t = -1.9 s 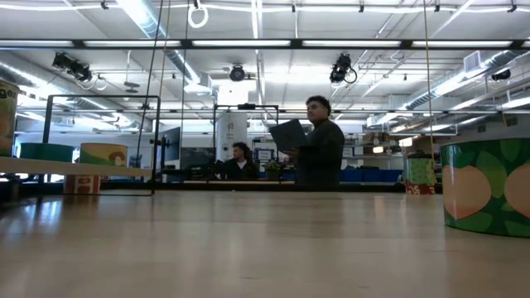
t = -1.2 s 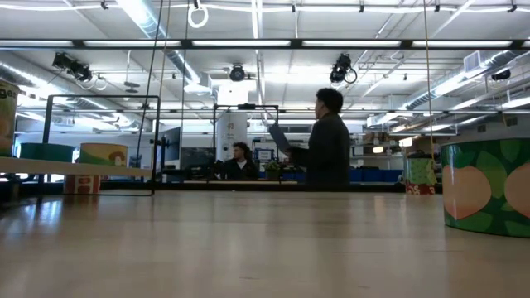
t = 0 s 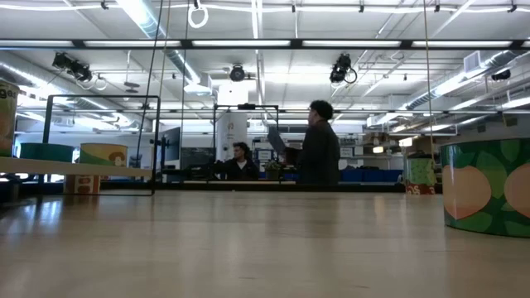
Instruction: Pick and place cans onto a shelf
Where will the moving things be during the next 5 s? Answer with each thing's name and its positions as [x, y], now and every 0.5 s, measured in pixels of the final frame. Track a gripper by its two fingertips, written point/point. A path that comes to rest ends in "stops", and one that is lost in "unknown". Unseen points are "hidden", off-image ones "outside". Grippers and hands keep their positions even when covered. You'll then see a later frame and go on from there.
carrots can: hidden hidden hidden hidden hidden hidden hidden hidden [300, 53] [238, 92] [226, 147]
robot's right gripper: outside outside outside outside outside outside outside outside/[528, 14] [288, 38]/[314, 62] [232, 81]/[258, 97] [223, 135]/[249, 142]

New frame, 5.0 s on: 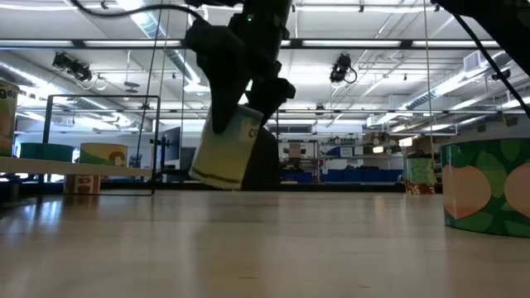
carrots can: [226, 147] [237, 159] [235, 162] [235, 162] [221, 162] [214, 161] [214, 161] [214, 161] [217, 162] [224, 162] [215, 141]
robot's left gripper: outside outside outside [112, 19]/outside [119, 47]/[106, 19] [193, 84]/[174, 60] [234, 94]/[224, 73] [235, 99]/[234, 88] [223, 127]/[222, 116] [227, 139]/[229, 133] [223, 134]/[223, 134]
robot's right gripper: [223, 135]/[249, 142] [231, 140]/[256, 149] [272, 77]/[284, 91] [280, 148]/[289, 142] [273, 25]/[286, 52] outside outside outside outside stops

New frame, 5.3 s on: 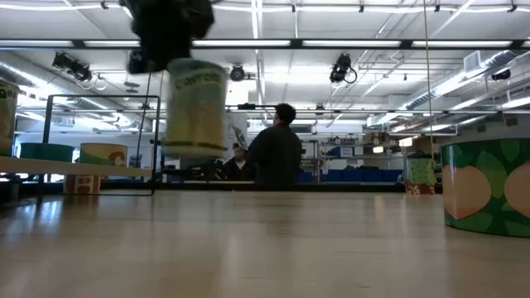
carrots can: [196, 108] [86, 96] [53, 113] [55, 115] stops
green peach can: [499, 188] [499, 188] [499, 188] [499, 188] [499, 188] [499, 188] [450, 187] [388, 186] [373, 185] stops
robot's left gripper: [193, 83]/[193, 82] [76, 61]/[76, 61] [61, 83]/[61, 83] [55, 87]/[58, 86] [58, 84]/[66, 82] [190, 11]/[195, 0] outside outside outside outside outside
robot's right gripper: outside outside outside outside outside outside outside/[473, 132] [430, 128]/[380, 132] [448, 138]/[413, 146] [495, 154]/[428, 174] outside/[517, 164]

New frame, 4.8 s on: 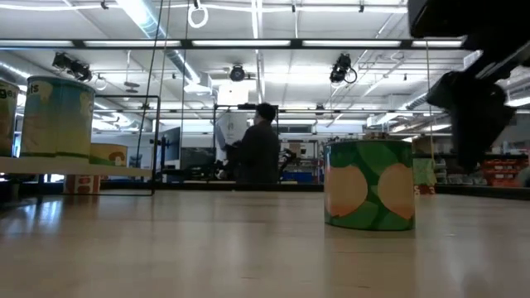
green peach can: [369, 185] [369, 185] [369, 185] [369, 185] [369, 185] [369, 185] [369, 185] [369, 185] [350, 185] [272, 185] [276, 185]
robot's left gripper: outside outside outside outside outside outside [223, 15]/outside [222, 12]/outside [234, 6]/outside [214, 64]/[212, 32] [230, 137]/[191, 109]
robot's right gripper: outside/[471, 169] outside/[520, 165] [527, 126]/[498, 158] [524, 113]/[498, 143] [496, 103]/[474, 131] [468, 122]/[441, 143] [459, 183]/[425, 194] [457, 188]/[419, 194] [430, 187]/[395, 190] [363, 136]/[344, 150] [409, 121]/[384, 136]

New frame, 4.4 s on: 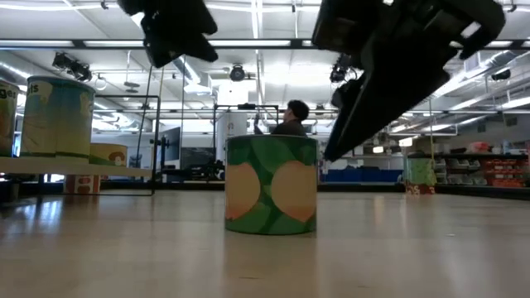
green peach can: [272, 185] [275, 185] [279, 185] [236, 144] [162, 77] hidden hidden hidden hidden hidden hidden
robot's left gripper: [218, 54]/[218, 26] [218, 130]/[179, 93] [271, 165]/[259, 153] [308, 183]/[317, 182] [257, 87]/[252, 58] [17, 48]/outside outside outside outside outside outside
robot's right gripper: [346, 146]/[331, 159] [405, 121]/[381, 135] [413, 123]/[388, 138] [432, 122]/[401, 140] [430, 122]/[400, 139] [402, 122]/[386, 139] [392, 125]/[388, 144] [393, 125]/[389, 144] [398, 123]/[393, 144] stops

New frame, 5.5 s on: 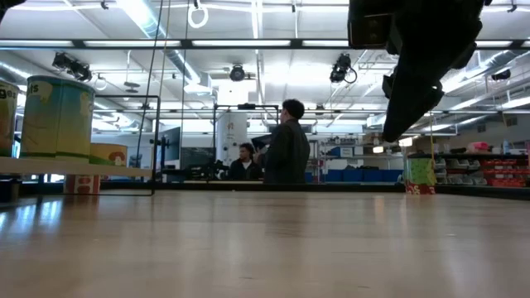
small red can: [82, 178] [82, 178] [82, 178] [84, 178] [86, 178] [88, 178] [151, 135] [214, 91] hidden hidden hidden
robot's left gripper: outside [100, 14]/outside [138, 84]/[162, 83] [116, 128]/[145, 132] [88, 170]/[120, 176] [97, 172]/[105, 174] [127, 160]/[128, 160] [216, 83]/[217, 83] [278, 11]/[279, 10] outside outside
robot's right gripper: [392, 118]/[388, 141] [371, 104]/[370, 131] [396, 49]/[384, 90] outside outside outside outside/[376, 4] outside/[365, 15] outside/[373, 28] [413, 6]/[411, 40] [385, 36]/[399, 67]

